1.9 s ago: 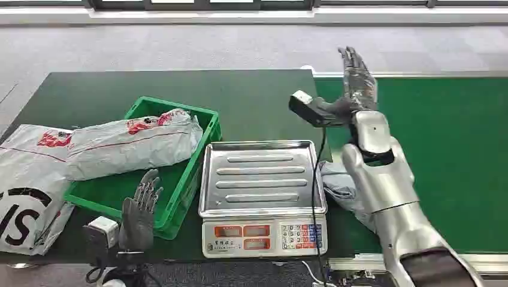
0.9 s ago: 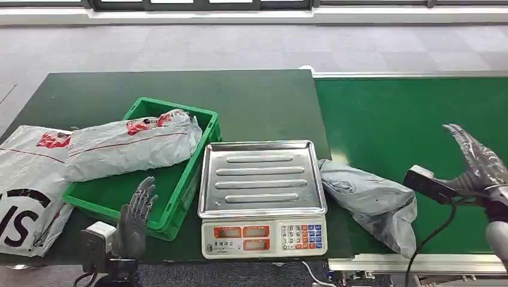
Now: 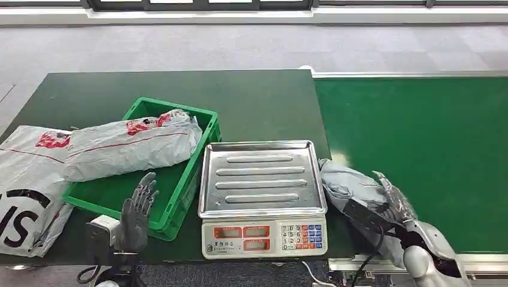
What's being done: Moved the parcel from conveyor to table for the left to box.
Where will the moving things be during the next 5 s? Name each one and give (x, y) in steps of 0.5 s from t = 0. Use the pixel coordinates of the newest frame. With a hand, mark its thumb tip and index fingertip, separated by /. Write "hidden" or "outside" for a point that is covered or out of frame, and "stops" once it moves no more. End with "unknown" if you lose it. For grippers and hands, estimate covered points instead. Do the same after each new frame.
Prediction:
grey plastic parcel: (367, 205) (362, 206) (360, 198) (373, 178) (397, 152) (394, 129) (282, 122) (229, 121) (238, 140) (262, 155) (282, 162)
left robot hand: (128, 200)/(152, 173) (129, 198)/(152, 172) (126, 203)/(152, 174) (124, 205)/(150, 174) (124, 205)/(146, 173) (127, 202)/(146, 171) (142, 191)/(160, 164) (149, 186)/(166, 160) (146, 189)/(164, 162) (146, 191)/(165, 164) (148, 192)/(168, 165)
right robot hand: (366, 214)/(375, 172) (356, 212)/(367, 180) (354, 205)/(373, 177) (366, 196)/(396, 166) (388, 186)/(432, 152) (387, 174)/(436, 134) (301, 152)/(313, 105) (260, 143)/(256, 95) (247, 155)/(246, 117) (254, 164)/(260, 133) (273, 164)/(289, 130)

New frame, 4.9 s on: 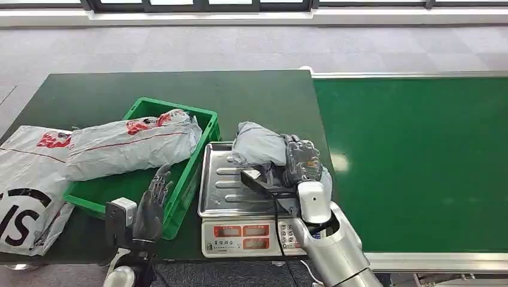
grey plastic parcel: (282, 161) (283, 165) (286, 169) (286, 169) (286, 169) (286, 169) (279, 172) (274, 175) (271, 167) (269, 164) (257, 147)
left robot hand: (148, 192)/(167, 165) (150, 191)/(171, 167) (118, 198)/(131, 170) (136, 197)/(122, 163) (212, 185)/(217, 141) (287, 173)/(311, 118) (289, 195)/(315, 155) (290, 212)/(317, 186) (288, 201)/(303, 182) (284, 195)/(298, 179) (277, 166)/(287, 147)
right robot hand: (272, 166)/(283, 136) (276, 157)/(313, 103) (303, 165)/(348, 106) (351, 195)/(379, 128) (346, 201)/(412, 132) (341, 207)/(444, 136) (330, 201)/(426, 128) (321, 194)/(410, 120) (321, 192)/(410, 118) stops

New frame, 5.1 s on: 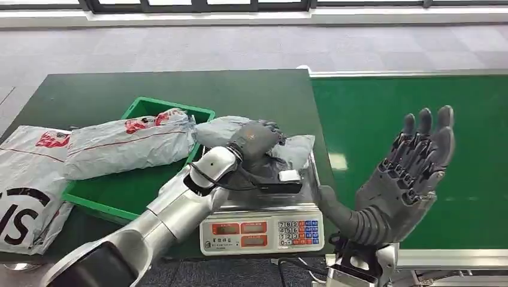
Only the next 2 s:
grey plastic parcel: (254, 143) (250, 126) (221, 104) (169, 104) (145, 124)
left robot hand: (276, 159)/(284, 140) (261, 123)/(274, 101) (220, 82)/(228, 57) (153, 72)/(143, 46) (114, 109)/(101, 91)
right robot hand: (324, 188)/(410, 115) (342, 184)/(443, 112) (349, 183)/(454, 122) (341, 187)/(439, 123) (334, 188)/(428, 121)

